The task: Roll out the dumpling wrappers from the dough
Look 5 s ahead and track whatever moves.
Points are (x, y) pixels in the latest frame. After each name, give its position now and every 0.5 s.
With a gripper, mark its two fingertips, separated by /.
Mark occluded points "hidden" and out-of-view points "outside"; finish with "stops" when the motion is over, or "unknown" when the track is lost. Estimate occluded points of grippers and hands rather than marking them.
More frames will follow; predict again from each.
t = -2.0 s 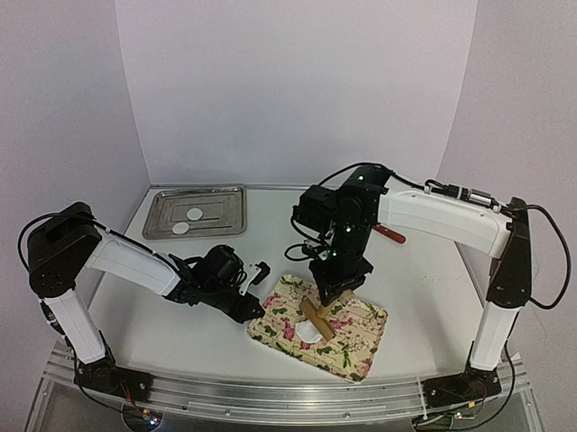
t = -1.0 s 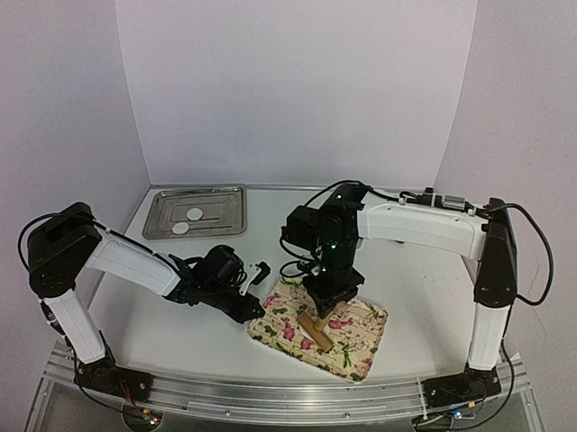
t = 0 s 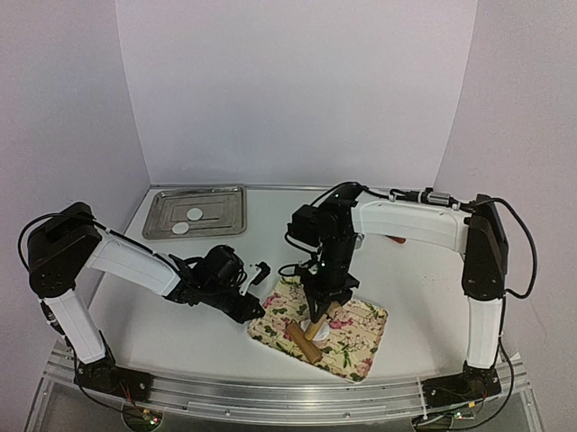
wooden dough roller: (311, 335) (316, 316) (329, 266) (335, 279) (332, 292) (333, 294) (335, 292) (333, 283) (330, 281) (326, 288) (316, 283)
flat white dough piece: (315, 329) (313, 321) (315, 297) (313, 301) (313, 301) (313, 301) (312, 301) (307, 302) stops
floral cutting board: (319, 327) (316, 328) (316, 326) (316, 326) (316, 326) (316, 326) (314, 325) (310, 326) stops
left gripper: (264, 312)/(261, 317) (258, 320)/(254, 324) (265, 302)/(261, 308) (280, 272)/(277, 275) (278, 277)/(275, 280) (275, 286)/(272, 290) (274, 291)/(270, 295) (268, 292)/(265, 296) stops
right gripper: (314, 321)/(325, 322) (319, 307)/(332, 309) (334, 258)/(343, 264) (343, 269)/(352, 274) (337, 282)/(347, 287) (336, 284)/(346, 287) (336, 282)/(347, 285) (334, 274)/(346, 276) (331, 272)/(343, 274) (325, 279)/(337, 281) (315, 275)/(327, 277)

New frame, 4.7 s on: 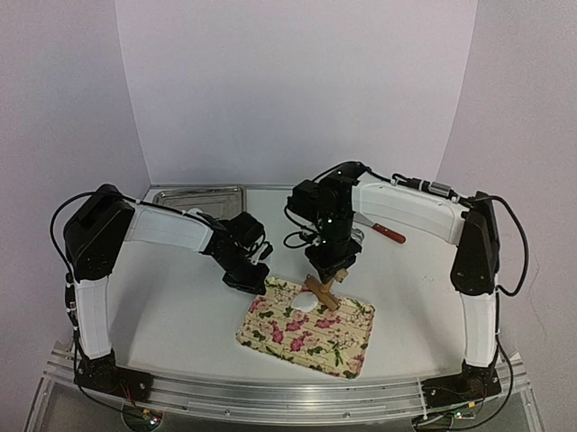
wooden dough roller: (325, 289) (308, 278) (295, 270) (299, 277) (303, 284) (304, 287) (304, 288) (303, 290) (300, 293) (296, 295) (291, 299)
flat white dough piece: (305, 302) (303, 303) (302, 303) (302, 303) (302, 303) (302, 303) (302, 304) (300, 305) (297, 309) (294, 312) (289, 314)
right gripper: (324, 281)/(335, 283) (308, 270)/(319, 272) (296, 263)/(307, 265) (299, 269)/(310, 271) (301, 276)/(313, 277) (304, 279)/(316, 280) (305, 278)/(317, 281) (306, 277)/(318, 280) (304, 280)/(315, 282) (300, 283)/(312, 285) (295, 285)/(307, 287)

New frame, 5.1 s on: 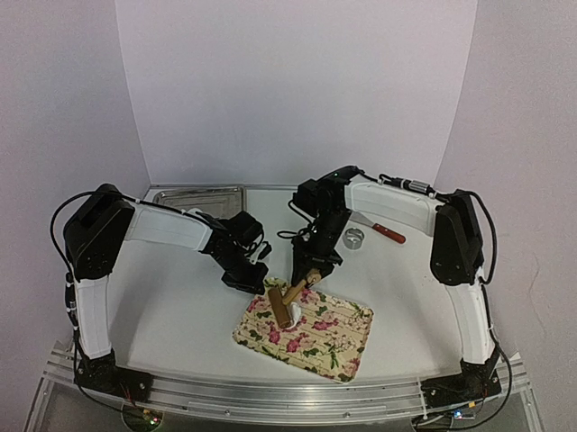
wooden dough roller: (289, 300) (278, 311) (296, 324) (308, 300) (307, 299) (306, 301) (305, 302) (312, 302) (320, 303) (328, 303) (339, 303)
flat white dough piece: (288, 314) (293, 313) (292, 314) (292, 314) (298, 311) (298, 311) (297, 311) (302, 310) (307, 309) (314, 309) (323, 309)
right gripper: (294, 285)/(306, 288) (284, 295)/(296, 299) (300, 309)/(312, 311) (311, 286)/(323, 289) (312, 286)/(324, 290) (311, 288)/(323, 291) (310, 287)/(322, 291) (320, 288)/(331, 293) (330, 289)/(340, 294) (340, 290)/(350, 296) (351, 290)/(361, 297)

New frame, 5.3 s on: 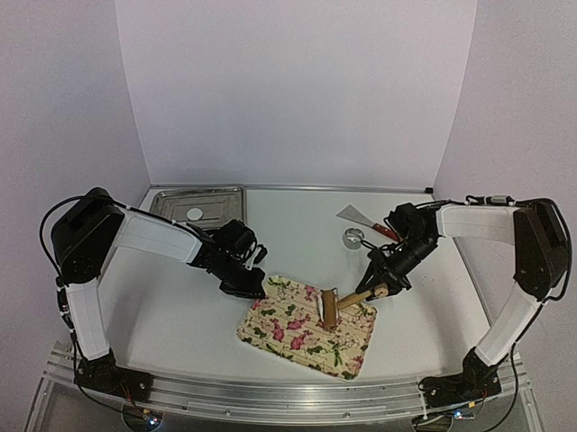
wooden dough roller: (344, 303) (352, 305) (359, 308) (369, 311) (360, 303) (344, 292) (332, 289) (324, 290) (324, 301) (313, 304) (323, 311)
flat white dough piece: (327, 309) (333, 309) (340, 311) (349, 314) (341, 309) (322, 311) (314, 314) (310, 316) (309, 318) (304, 320) (306, 325)
floral cutting board: (307, 327) (307, 327) (306, 325) (303, 323) (300, 318) (299, 318) (295, 321) (291, 324) (291, 324) (288, 326) (288, 328)
left gripper: (265, 295)/(262, 300) (265, 295)/(262, 300) (263, 295)/(260, 300) (260, 295)/(257, 300) (256, 292)/(253, 296) (255, 292)/(252, 295) (251, 291)/(249, 295) (248, 290)/(245, 295) (248, 293)/(245, 297) (244, 296)/(241, 299) (244, 296)/(241, 300)
right gripper: (357, 291)/(368, 298) (364, 294)/(374, 301) (371, 295)/(382, 302) (380, 297)/(391, 304) (365, 289)/(376, 294) (348, 279)/(358, 282) (337, 276)/(347, 282) (330, 277)/(340, 285) (331, 289)/(341, 298) (322, 293)/(332, 301) (333, 301)/(343, 310)

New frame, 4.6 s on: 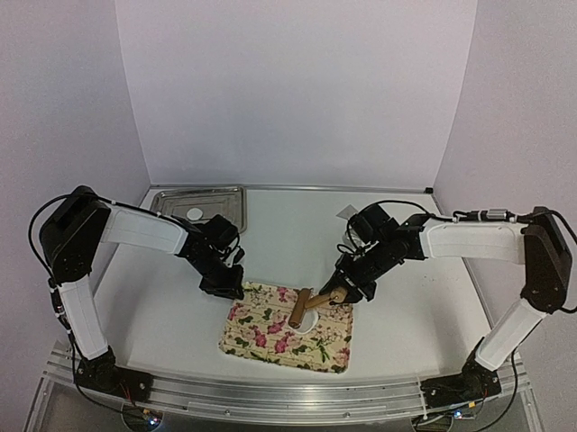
wooden dough roller: (311, 304) (325, 312) (330, 315) (333, 317) (336, 319) (328, 317) (323, 317) (337, 321) (339, 321) (339, 318) (349, 319)
flat white dough piece: (303, 320) (307, 325) (310, 327) (311, 327) (312, 328) (309, 329) (308, 330) (312, 330) (313, 330) (309, 329) (301, 331)
right gripper: (320, 293)/(330, 301) (335, 302)/(345, 311) (341, 306)/(351, 316) (344, 309)/(354, 319) (347, 311)/(357, 321) (339, 308)/(349, 317) (334, 306)/(345, 316) (348, 311)/(358, 321) (349, 310)/(360, 319) (347, 306)/(358, 314) (357, 305)/(368, 312)

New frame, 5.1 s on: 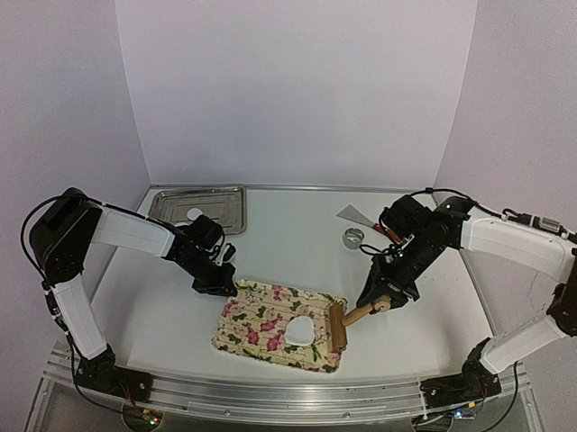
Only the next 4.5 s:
wooden dough roller: (351, 320) (325, 321) (316, 322) (305, 324) (304, 324) (308, 324) (318, 324) (308, 325) (308, 323) (315, 322)
right gripper: (358, 305)/(370, 312) (331, 309)/(343, 316) (323, 310)/(336, 316) (313, 311)/(325, 318) (312, 312)/(325, 318) (317, 312)/(329, 319) (327, 312)/(339, 319) (317, 312)/(329, 320) (316, 310)/(328, 317) (323, 308)/(335, 315)

